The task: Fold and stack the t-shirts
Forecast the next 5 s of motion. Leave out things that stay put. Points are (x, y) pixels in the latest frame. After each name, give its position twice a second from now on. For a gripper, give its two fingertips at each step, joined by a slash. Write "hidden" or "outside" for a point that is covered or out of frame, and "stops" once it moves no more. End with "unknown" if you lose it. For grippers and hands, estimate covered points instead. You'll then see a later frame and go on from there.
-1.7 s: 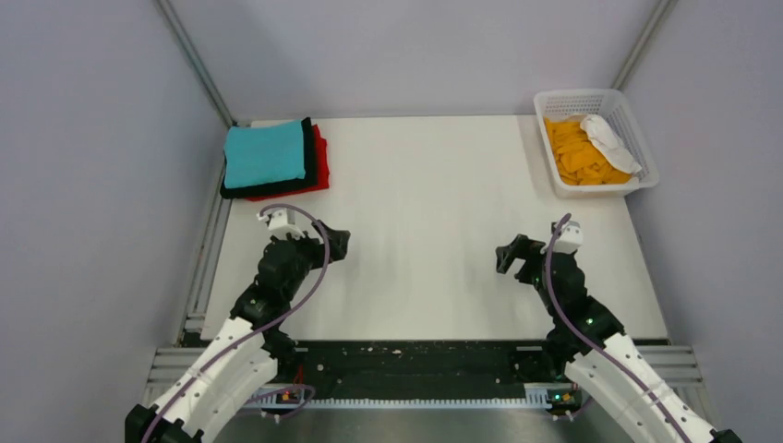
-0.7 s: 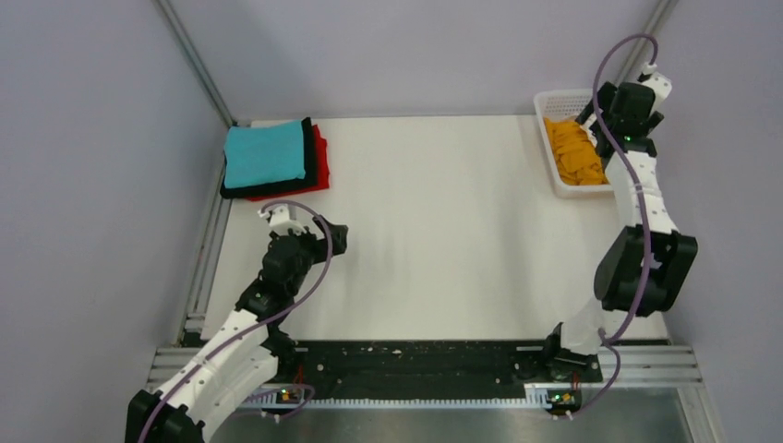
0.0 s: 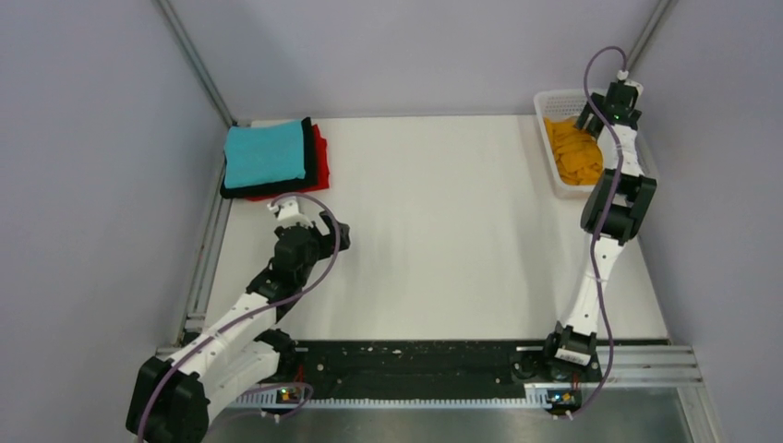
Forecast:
white t-shirt: (609, 143) (613, 129) (619, 107) (608, 91) (547, 122) (439, 197) (419, 245) (428, 255) (428, 255) (426, 252) (423, 250)
robot's left gripper: (316, 236)/(346, 226) (318, 234)/(348, 225) (317, 232)/(347, 223) (316, 233)/(347, 224) (315, 232)/(345, 222) (303, 238)/(329, 225) (310, 247)/(337, 233) (297, 255)/(324, 233) (305, 267)/(330, 244) (316, 270)/(340, 249) (329, 260)/(344, 247)
robot's right gripper: (582, 126)/(610, 137) (600, 120)/(601, 120) (631, 64)/(632, 65) outside outside (442, 84)/(442, 83) (497, 224)/(513, 232) (489, 220)/(524, 227) (426, 315)/(450, 299) (442, 306)/(444, 305) (469, 266)/(470, 265)

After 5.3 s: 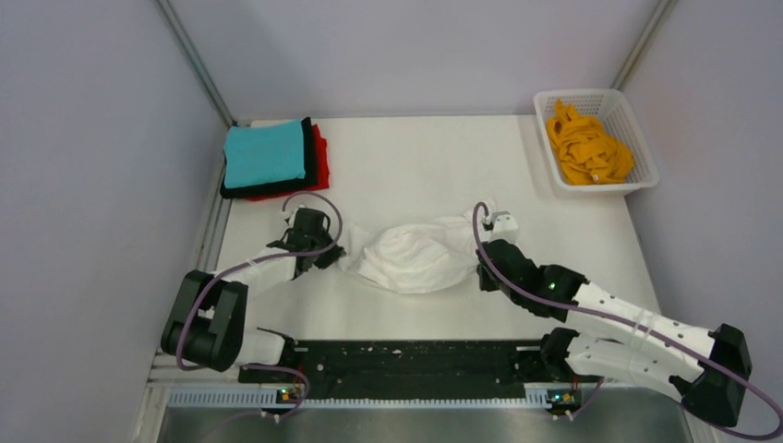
white t-shirt: (422, 251) (420, 241) (415, 223) (361, 250) (388, 248) (410, 245) (412, 238) (414, 235) (416, 230) (420, 221) (425, 208)
robot's left gripper: (343, 255)/(343, 254) (318, 220)/(318, 220) (255, 147)/(255, 147) (157, 154)/(157, 154) (259, 110)/(259, 110) (343, 145)/(344, 144) (345, 138)/(373, 127) (348, 167)/(381, 160) (354, 210)/(383, 201) (376, 179)/(404, 168) (381, 172)/(408, 161)
robot's right gripper: (480, 267)/(480, 267) (498, 230)/(499, 230) (529, 173)/(530, 173) (543, 188)/(543, 187) (522, 142)/(523, 142) (511, 175)/(512, 175) (503, 147)/(534, 156) (475, 198)/(506, 204) (479, 218)/(508, 228) (492, 202)/(519, 217) (498, 196)/(528, 209)

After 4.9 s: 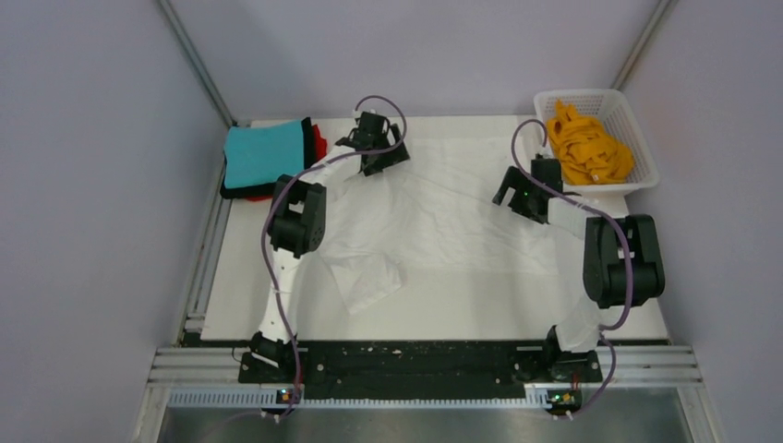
robot's left gripper: (382, 170)/(408, 159) (366, 205)/(397, 195) (344, 300)/(372, 294) (355, 304)/(364, 302) (365, 301)/(365, 301) (360, 313)/(360, 313) (358, 317)/(358, 317) (358, 317)/(358, 317) (357, 321)/(357, 321) (366, 325)/(366, 325) (378, 264)/(378, 264)
robot's right gripper: (495, 199)/(524, 212) (512, 205)/(542, 219) (518, 224)/(548, 239) (520, 235)/(551, 251) (532, 244)/(560, 265) (545, 269)/(560, 286) (544, 270)/(554, 282) (546, 264)/(551, 269) (552, 268)/(553, 269) (550, 277)/(551, 278) (545, 254)/(546, 254)

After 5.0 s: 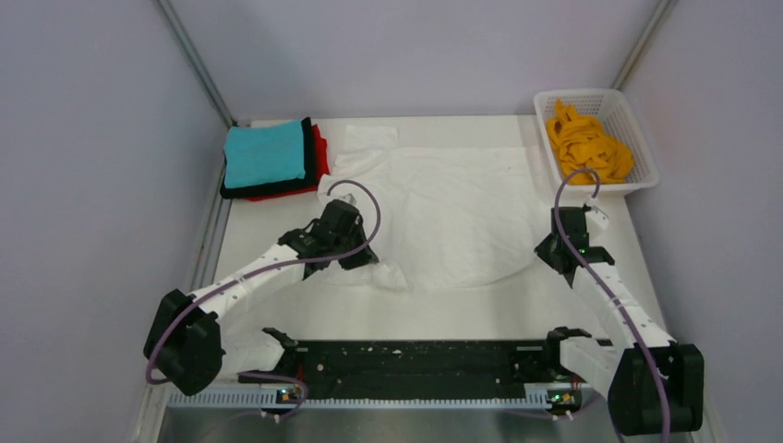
white t-shirt: (426, 214) (426, 203) (428, 198) (428, 196) (427, 206) (426, 222) (425, 239) (423, 248) stops
robot's left gripper: (376, 260)/(376, 260) (358, 215)/(358, 215) (353, 195)/(353, 195) (340, 181)/(356, 177) (347, 199)/(376, 189) (358, 228)/(385, 217) (356, 279)/(385, 267) (352, 293)/(381, 278) (346, 274)/(378, 262) (330, 217)/(362, 202) (341, 180)/(370, 168)
robot's right gripper: (545, 251)/(546, 251) (545, 229)/(545, 229) (545, 218)/(546, 218) (538, 200)/(547, 206) (503, 201)/(535, 215) (484, 220)/(514, 231) (502, 264)/(532, 282) (504, 278)/(532, 302) (495, 254)/(523, 273) (489, 260)/(517, 278) (493, 270)/(523, 286)

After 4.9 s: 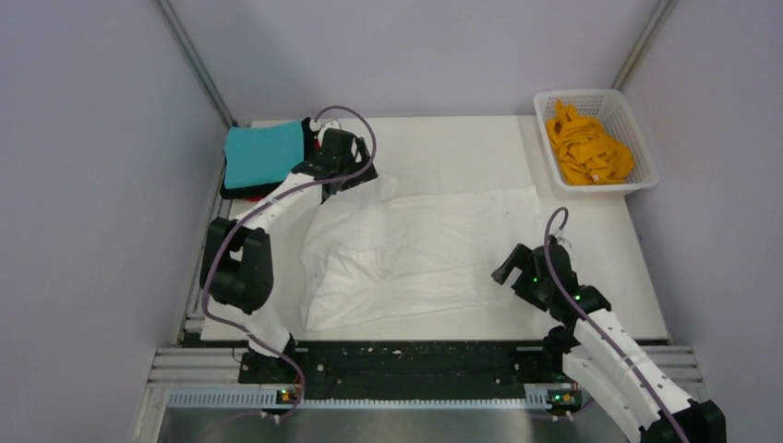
robot's left gripper: (340, 184)/(371, 172) (338, 160)/(362, 150) (350, 169)/(368, 164) (359, 167)/(374, 164) (372, 169)/(376, 168) (373, 172)/(373, 172) (373, 169)/(373, 169) (373, 168)/(373, 168) (373, 173)/(373, 173) (373, 172)/(373, 172) (373, 188)/(373, 188)
robot's right gripper: (494, 273)/(523, 291) (496, 233)/(524, 245) (498, 235)/(528, 246) (501, 233)/(530, 244) (504, 232)/(534, 243) (513, 233)/(546, 247) (511, 185)/(542, 198) (509, 178)/(535, 186) (524, 189)/(538, 194) (530, 192)/(531, 192) (528, 197)/(528, 198)

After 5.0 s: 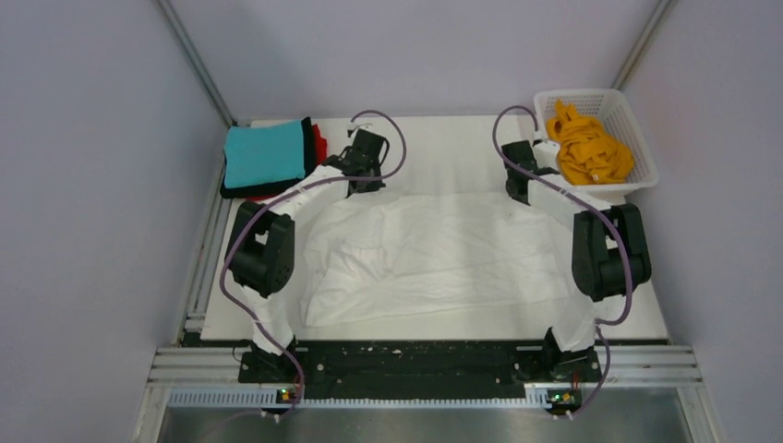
white t-shirt: (427, 255) (431, 263) (431, 269) (432, 274) (432, 274) (432, 274) (434, 263) (436, 249) stops
robot's left gripper: (373, 186)/(373, 186) (367, 222)/(367, 222) (361, 248)/(361, 248) (353, 267)/(353, 267) (345, 312)/(354, 310) (340, 295)/(376, 289) (344, 261)/(373, 244) (418, 164)/(440, 146) (447, 145)/(457, 124) (439, 148)/(459, 133) (385, 252)/(417, 249)
robot's right gripper: (528, 196)/(529, 196) (534, 213)/(535, 213) (540, 217)/(541, 218) (542, 219)/(543, 219) (541, 229)/(563, 237) (515, 223)/(550, 237) (468, 243)/(497, 250) (438, 299)/(462, 296) (422, 312)/(444, 302) (443, 281)/(465, 270) (451, 326)/(475, 319)

